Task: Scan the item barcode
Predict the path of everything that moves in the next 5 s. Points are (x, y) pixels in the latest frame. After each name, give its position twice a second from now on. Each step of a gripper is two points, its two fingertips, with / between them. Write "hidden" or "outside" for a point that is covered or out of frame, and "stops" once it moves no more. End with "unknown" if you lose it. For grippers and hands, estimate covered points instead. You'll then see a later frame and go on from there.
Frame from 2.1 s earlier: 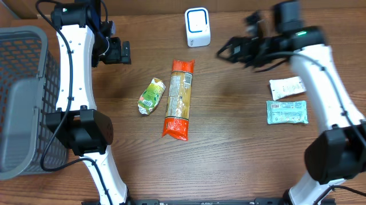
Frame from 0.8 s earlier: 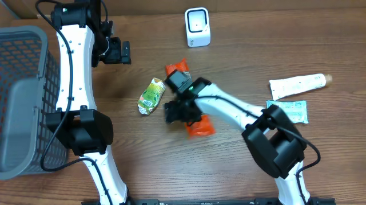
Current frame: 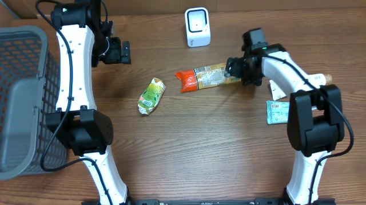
spaghetti pack with orange ends: (218, 75) (218, 75) (218, 75) (218, 75) (218, 75) (216, 74) (213, 73) (209, 77) (206, 83) (194, 86) (202, 90)
robot's right gripper: (226, 73)/(246, 79) (211, 70)/(228, 88) (202, 70)/(216, 88) (199, 89)/(220, 96) (213, 73)/(234, 86) (213, 69)/(224, 84) (210, 73)/(219, 80) (208, 91)/(225, 88) (208, 79)/(220, 86) (198, 89)/(199, 90) (208, 94)/(209, 94)

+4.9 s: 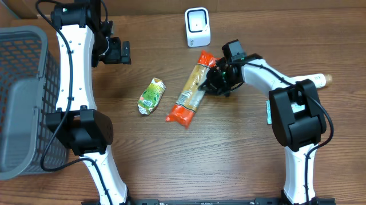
spaghetti pack with orange ends: (194, 89) (232, 95) (241, 99) (223, 102) (208, 96) (221, 53) (226, 33) (216, 24) (206, 14) (199, 8) (195, 6)
robot's right gripper: (202, 92)/(204, 93) (235, 90)/(236, 89) (250, 90)/(251, 90) (225, 99)/(225, 99) (205, 94)/(205, 94) (228, 48)/(228, 48) (231, 32)/(231, 32) (215, 45)/(215, 45) (210, 2)/(210, 2) outside outside

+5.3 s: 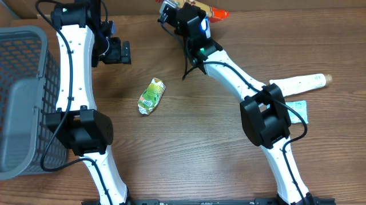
spaghetti pack with orange ends: (192, 6) (198, 11) (204, 17) (209, 22) (254, 56) (299, 90) (311, 102) stops
teal wipes packet: (287, 112) (287, 112) (287, 112) (287, 112) (287, 113) (287, 114) (284, 123) stops
robot's right gripper: (186, 5)/(186, 5) (184, 3)/(184, 3) (187, 5)/(187, 5) (210, 15)/(210, 15) (301, 36)/(301, 36) (322, 83)/(324, 86) (314, 54)/(334, 77) (211, 38)/(236, 47) (152, 81)/(176, 84) (146, 93)/(168, 96) (156, 98)/(167, 99)

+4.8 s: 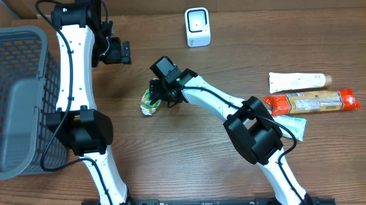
small green pouch: (153, 97) (159, 98) (173, 99) (192, 108) (196, 106) (196, 105) (196, 105) (195, 105) (196, 100) (200, 97) (200, 97)
robot's right gripper: (152, 95)/(169, 97) (163, 99)/(164, 99) (176, 99)/(177, 99) (186, 106)/(195, 101) (188, 101)/(207, 88) (190, 114)/(207, 100) (198, 113)/(201, 110) (187, 108)/(192, 105) (201, 96)/(213, 92) (214, 84)/(226, 78) (199, 85)/(199, 85)

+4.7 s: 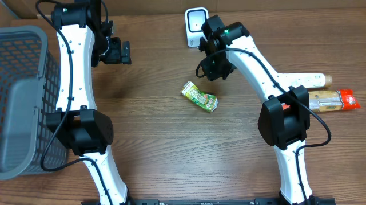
small green pouch: (200, 97) (200, 97) (190, 108) (193, 113) (195, 112) (193, 104) (192, 102) (192, 103) (191, 104) (187, 105) (187, 105)
robot's right gripper: (208, 79)/(215, 75) (195, 91)/(195, 91) (182, 104)/(182, 104) (192, 105)/(200, 104) (198, 135)/(203, 134) (214, 96)/(217, 95) (209, 89)/(223, 88) (181, 102)/(206, 110) (185, 108)/(195, 111) (187, 111)/(196, 109) (185, 108)/(202, 106)

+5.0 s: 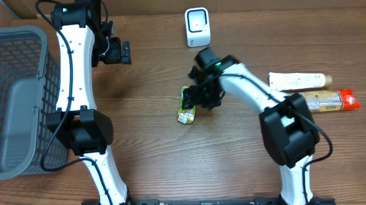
small green pouch: (187, 105) (189, 105) (181, 106) (194, 76) hidden hidden (202, 6) (206, 13) (205, 11) (208, 15) (204, 16)
robot's right gripper: (185, 108)/(202, 106) (188, 115)/(195, 115) (183, 117)/(185, 116) (196, 88)/(197, 89) (205, 80)/(207, 80) (207, 25)/(209, 24) (214, 18)/(215, 17) (215, 22)/(216, 21) (215, 20)/(216, 19) (217, 23)/(218, 22) (213, 25)/(213, 24)

